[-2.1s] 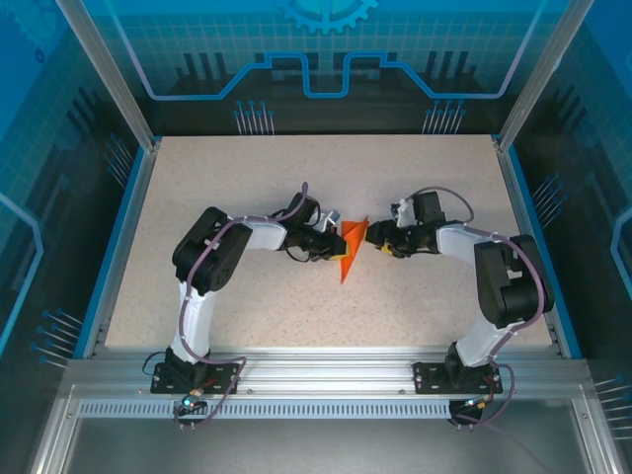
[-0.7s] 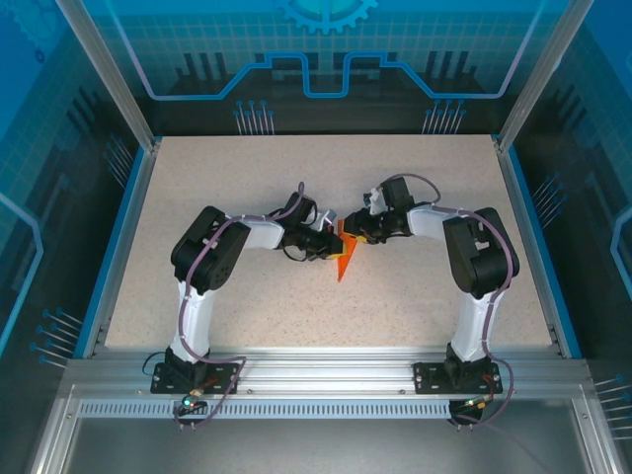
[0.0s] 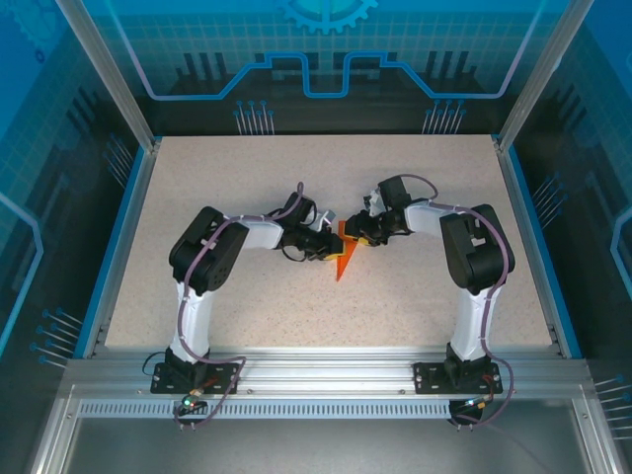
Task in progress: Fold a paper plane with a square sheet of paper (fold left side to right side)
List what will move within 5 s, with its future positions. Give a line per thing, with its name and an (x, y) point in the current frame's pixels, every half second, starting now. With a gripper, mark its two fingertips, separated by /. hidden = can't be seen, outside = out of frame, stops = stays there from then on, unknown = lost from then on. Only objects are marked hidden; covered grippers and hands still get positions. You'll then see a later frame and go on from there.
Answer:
robot's left gripper: (342, 255)/(345, 253) (338, 252)/(341, 250) (346, 262)/(350, 260) (343, 267)/(345, 267) stops
robot's right gripper: (345, 235)/(355, 240) (345, 235)/(355, 240) (345, 235)/(355, 240) (345, 235)/(355, 240) (345, 235)/(355, 240) (351, 229)/(357, 232) (347, 246)/(350, 247) (344, 250)/(346, 251) (345, 249)/(347, 250) (350, 241)/(352, 242) (357, 230)/(359, 231)

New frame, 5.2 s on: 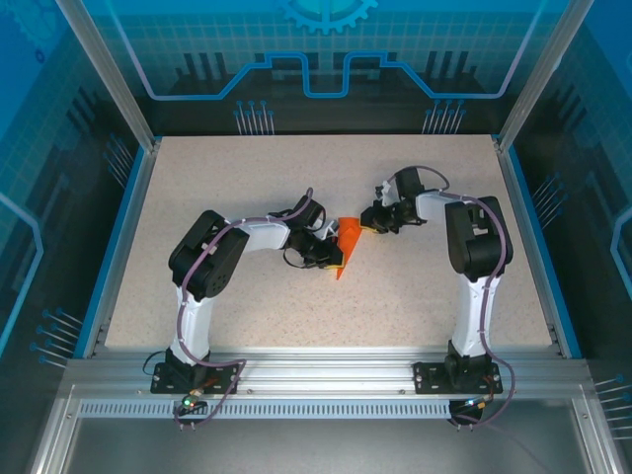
robot's left gripper: (342, 267)/(342, 267) (341, 267)/(342, 267) (341, 267)/(342, 267) (341, 267)/(342, 267) (340, 264)/(341, 264) (341, 274)/(344, 273) (338, 276)/(342, 275) (338, 277)/(341, 276) (338, 278)/(340, 277) (334, 283)/(336, 282) (340, 271)/(342, 270)
robot's right gripper: (359, 225)/(362, 227) (371, 213)/(374, 215) (360, 219)/(363, 220) (343, 235)/(346, 236) stops

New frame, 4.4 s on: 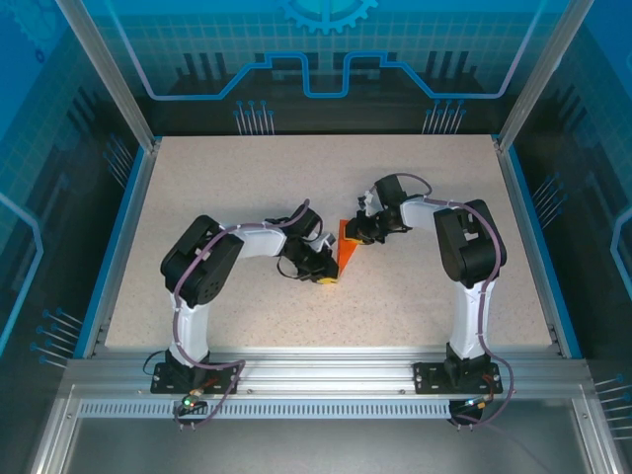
orange paper plane: (347, 241) (347, 241) (347, 241) (347, 241) (348, 241) (349, 241) (350, 244) (348, 251) (345, 258) stops
robot's left gripper: (335, 282)/(337, 281) (337, 276)/(339, 276) (341, 273)/(343, 272) (333, 283)/(336, 282) (322, 263)/(328, 261) (291, 232)/(312, 225) (283, 238)/(305, 229) (276, 230)/(299, 221) (270, 227)/(295, 218) stops
robot's right gripper: (345, 238)/(348, 240) (345, 238)/(348, 240) (345, 238)/(348, 240) (345, 238)/(348, 240) (347, 221)/(358, 225) (340, 239)/(363, 240) (356, 244)/(362, 244) (338, 238)/(338, 238) (356, 265)/(356, 265) (358, 260)/(366, 261) (344, 264)/(358, 263)

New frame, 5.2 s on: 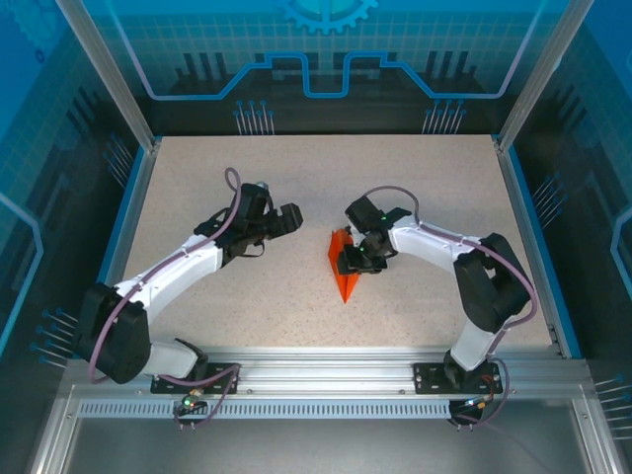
orange paper plane: (347, 261) (346, 260) (349, 238) (357, 207) (362, 205) (362, 206) (360, 207) (360, 207) (359, 208) (356, 209) (354, 209)
robot's right gripper: (343, 272)/(358, 272) (340, 274)/(349, 274) (347, 260)/(347, 260) (361, 215)/(361, 215) (363, 216)/(363, 216) (360, 219)/(367, 219) (363, 210)/(379, 210) (350, 220)/(370, 221) (347, 225)/(367, 225) (340, 228)/(359, 229) (342, 229)/(362, 229)

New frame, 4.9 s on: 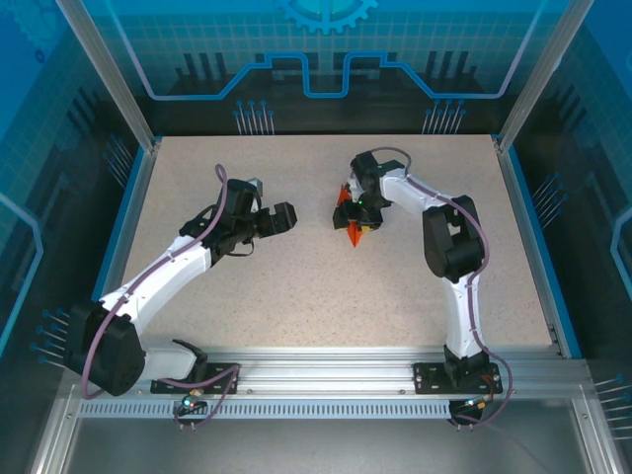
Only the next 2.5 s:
robot's left gripper: (258, 223)/(290, 215) (223, 207)/(257, 198) (183, 221)/(220, 212) (202, 228)/(236, 228) (207, 221)/(240, 221) (207, 222)/(240, 222)
robot's right gripper: (339, 229)/(358, 230) (388, 219)/(423, 219) (433, 240)/(469, 246) (413, 224)/(446, 222) (409, 222)/(442, 218) (409, 222)/(442, 217)

